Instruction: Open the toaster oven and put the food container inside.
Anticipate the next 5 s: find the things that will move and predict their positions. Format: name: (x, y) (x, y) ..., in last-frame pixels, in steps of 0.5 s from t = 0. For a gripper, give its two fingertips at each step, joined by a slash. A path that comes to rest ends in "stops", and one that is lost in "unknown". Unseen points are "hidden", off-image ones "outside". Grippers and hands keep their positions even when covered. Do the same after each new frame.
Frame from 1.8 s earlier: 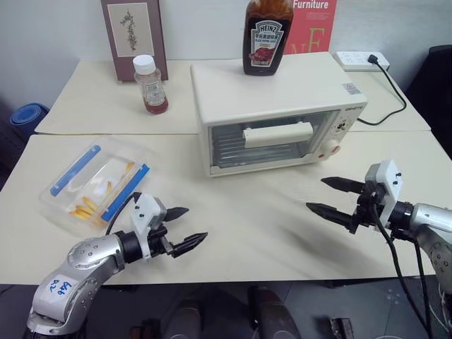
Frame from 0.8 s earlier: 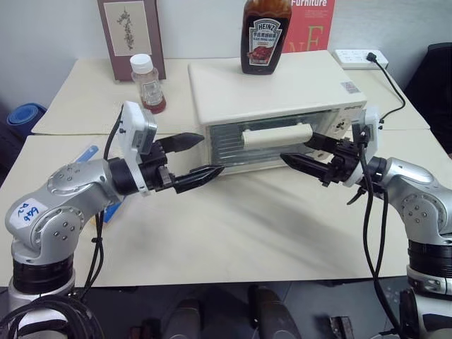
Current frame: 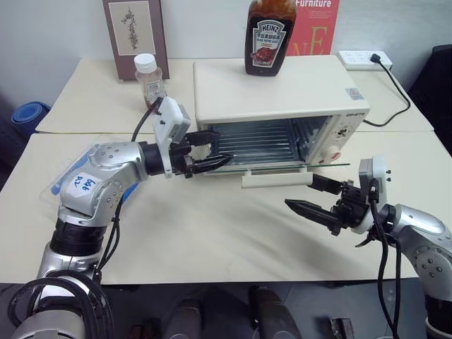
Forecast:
glass toaster oven door: (271, 170) (271, 183) (271, 196) (268, 202) stops
clear food container with blue clips: (99, 185) (99, 185) (99, 185) (99, 185) (99, 185) (99, 185) (104, 180) (104, 184) (153, 190) (213, 190) (256, 192)
left gripper: (221, 134)/(234, 156) (227, 169)/(233, 178) (227, 198)/(230, 200) (178, 198)/(191, 203) (84, 192)/(102, 201) (63, 200)/(66, 208) (92, 197)/(92, 203) (84, 204)/(84, 207) (123, 195)/(122, 198) (176, 187)/(176, 190) (215, 180)/(215, 183)
right gripper: (297, 176)/(285, 201) (315, 200)/(302, 226) (328, 204)/(317, 235) (307, 178)/(304, 214) (272, 169)/(279, 203) (265, 171)/(273, 203) (269, 172)/(274, 204) (276, 174)/(279, 206) (304, 177)/(302, 209) (324, 184)/(318, 215) (336, 189)/(325, 220)

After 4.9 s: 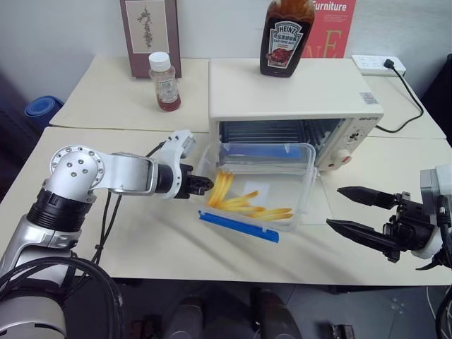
clear food container with blue clips: (256, 189) (258, 205) (258, 205) (258, 205) (255, 204) (255, 197) (261, 185) (267, 166) (268, 150) (267, 145) (265, 140)
left gripper: (213, 183)/(213, 186) (222, 170)/(222, 174) (213, 145)/(211, 148) (194, 198)/(193, 200) (179, 234)/(178, 236) (204, 224)/(203, 226) (218, 216)/(217, 218) (233, 196)/(233, 198) (238, 184)/(237, 186) (227, 180)/(227, 186) (217, 177)/(217, 186)
right gripper: (337, 190)/(326, 221) (332, 187)/(319, 218) (343, 177)/(333, 200) (301, 261)/(300, 264) (263, 281)/(263, 284) (263, 240)/(262, 243) (279, 217)/(278, 219) (279, 194)/(278, 197) (282, 189)/(282, 191) (290, 187)/(289, 189) (297, 184)/(296, 186)

